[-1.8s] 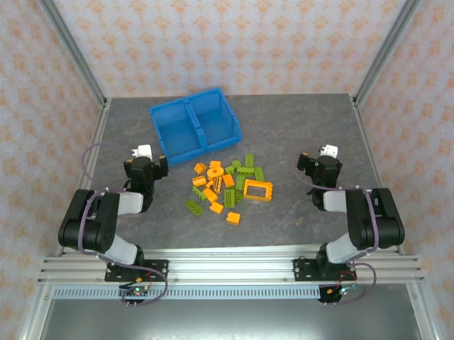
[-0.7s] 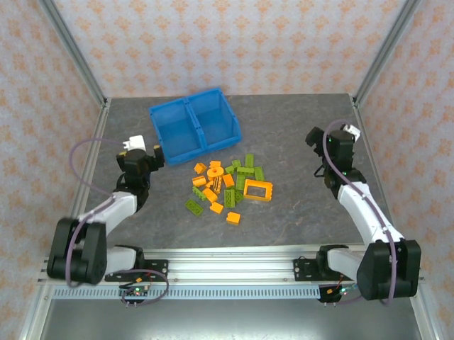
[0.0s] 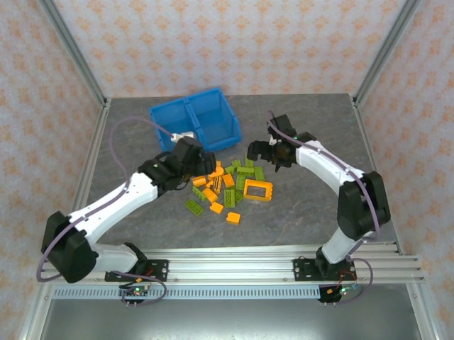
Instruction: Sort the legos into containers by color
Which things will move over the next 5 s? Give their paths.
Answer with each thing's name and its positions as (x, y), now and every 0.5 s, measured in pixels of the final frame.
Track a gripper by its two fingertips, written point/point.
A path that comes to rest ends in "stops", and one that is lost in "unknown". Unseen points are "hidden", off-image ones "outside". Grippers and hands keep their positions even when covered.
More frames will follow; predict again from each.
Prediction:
orange rounded brick: (199, 181) hidden hidden hidden hidden hidden (175, 138) stops
orange window frame piece: (258, 190) (258, 190) (258, 190) (258, 190) (258, 190) (258, 190) (258, 190) (260, 188) (261, 187) (249, 159) (197, 127)
robot's left gripper: (185, 162)/(209, 159) (185, 183)/(204, 180) (191, 181)/(208, 178) (194, 180)/(205, 178) (188, 149)/(199, 146) (174, 119)/(184, 116) (170, 126)/(184, 121) (166, 117)/(184, 112) (169, 143)/(194, 143) (158, 140)/(186, 144) (120, 143)/(153, 143)
robot's right gripper: (253, 155)/(276, 159) (247, 159)/(270, 162) (247, 159)/(270, 163) (247, 159)/(270, 163) (248, 157)/(271, 161) (249, 153)/(273, 157) (251, 155)/(275, 159) (260, 178)/(283, 180) (270, 196)/(277, 197) (270, 166)/(270, 167) (211, 123)/(211, 123)

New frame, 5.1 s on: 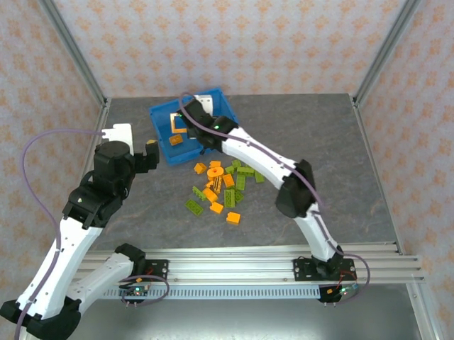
orange rounded brick: (176, 140) (174, 138) (174, 133) (175, 127) (175, 126) (175, 126) (175, 126) (175, 126) hidden hidden hidden
orange window frame piece: (185, 123) (179, 136) (179, 140) stops
small orange brick: (200, 168) (200, 168) (200, 168) (200, 168) hidden (200, 169) hidden hidden hidden hidden (179, 142)
robot's left gripper: (116, 143)/(150, 142) (113, 144)/(146, 142) (115, 145)/(148, 143) (150, 156)/(175, 151) (191, 176)/(208, 170) (195, 167)/(209, 161) (192, 173)/(203, 169) (189, 175)/(197, 172) (176, 128)/(184, 125) (172, 122)/(180, 119) (169, 124)/(181, 119)
robot's right gripper: (201, 123)/(202, 123) (189, 130)/(192, 130) (185, 129)/(193, 129) (219, 130)/(236, 129) (234, 159)/(259, 155) (242, 159)/(270, 156) stops

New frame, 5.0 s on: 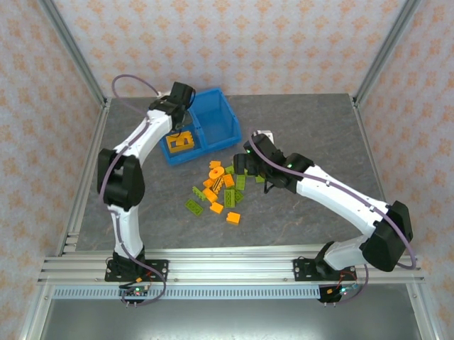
long green brick: (199, 193) (199, 193) (199, 193) (200, 188) (205, 156) (209, 124) stops
long green brick: (259, 174) (259, 174) (259, 174) (259, 174) (259, 174) (259, 174) hidden hidden hidden hidden (236, 115)
robot's left gripper: (169, 124)/(181, 119) (178, 166)/(192, 160) (191, 197)/(202, 191) (198, 193)/(201, 192) (204, 131)/(205, 130) (213, 108)/(213, 108) (196, 109)/(207, 106) (170, 137)/(196, 140) (168, 142)/(196, 149) (172, 143)/(198, 150) (166, 143)/(192, 150)
robot's right gripper: (241, 160)/(268, 159) (234, 164)/(260, 161) (229, 162)/(255, 158) (230, 161)/(256, 158) (232, 158)/(259, 155) (243, 158)/(271, 158) (246, 161)/(273, 162) (254, 173)/(273, 172) (257, 177)/(267, 177) (261, 158)/(268, 158) (218, 120)/(225, 121)

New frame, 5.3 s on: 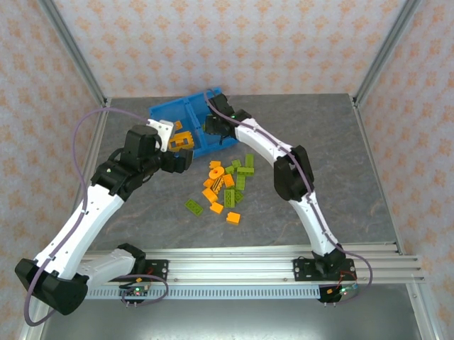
long green brick: (245, 171) (245, 171) (245, 171) hidden hidden hidden (228, 157) (226, 161) hidden hidden (214, 128)
long green brick: (249, 161) (249, 161) hidden hidden hidden hidden hidden hidden hidden (252, 147) (252, 147)
small green square brick: (236, 164) (236, 164) hidden hidden hidden (225, 162) (211, 160) stops
small orange brick: (215, 164) (215, 164) (215, 164) (215, 164) (215, 164) (211, 167) (204, 170) stops
robot's right gripper: (210, 126)/(217, 126) (211, 123)/(222, 123) (240, 139)/(256, 141) (236, 169)/(259, 174) (238, 172)/(253, 174) (244, 166)/(256, 168) (229, 145)/(249, 147) (219, 159)/(240, 159) (224, 161)/(238, 160) (234, 148)/(248, 149) (210, 107)/(223, 111)

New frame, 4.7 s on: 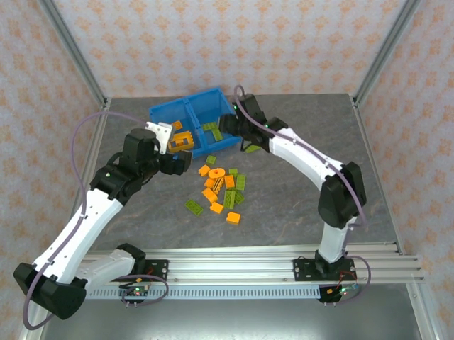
long green brick: (252, 147) (252, 147) (252, 147) (252, 147) (252, 147) (252, 147) hidden hidden hidden hidden (206, 117)
robot's left gripper: (159, 145)/(186, 153) (152, 143)/(181, 151) (152, 143)/(181, 150) (152, 143)/(180, 150) (153, 143)/(181, 151) (152, 143)/(181, 150) stops
robot's right gripper: (224, 124)/(239, 126) (212, 120)/(224, 124) (209, 119)/(225, 125) (220, 111)/(242, 116) (243, 148)/(264, 140) (242, 145)/(262, 138) (246, 152)/(260, 148) (250, 148)/(263, 146) (214, 99)/(226, 104) (206, 113)/(216, 119) (201, 103)/(218, 112)

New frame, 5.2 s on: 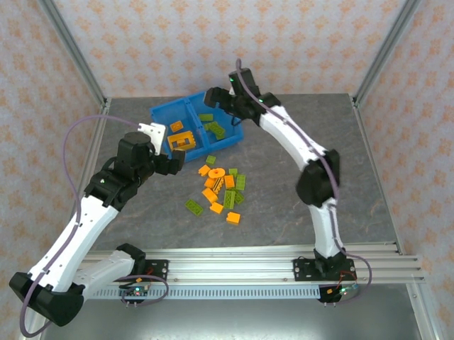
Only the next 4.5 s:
round orange piece: (216, 174) (216, 174) hidden (216, 174) hidden hidden hidden hidden (186, 128) hidden
robot's left gripper: (150, 143)/(179, 150) (188, 155)/(215, 157) (206, 172)/(228, 167) (207, 172)/(227, 167) (206, 177)/(223, 172) (207, 174)/(221, 171) (182, 129)/(198, 125) (170, 117)/(184, 114) (169, 117)/(187, 113) (158, 115)/(180, 109)
robot's right gripper: (208, 101)/(228, 108) (242, 145)/(266, 143) (246, 152)/(270, 148) (248, 153)/(272, 149) (248, 153)/(272, 150) (248, 153)/(272, 150) (248, 153)/(273, 151) (250, 154)/(274, 152) (250, 153)/(275, 152) (245, 163)/(269, 162)

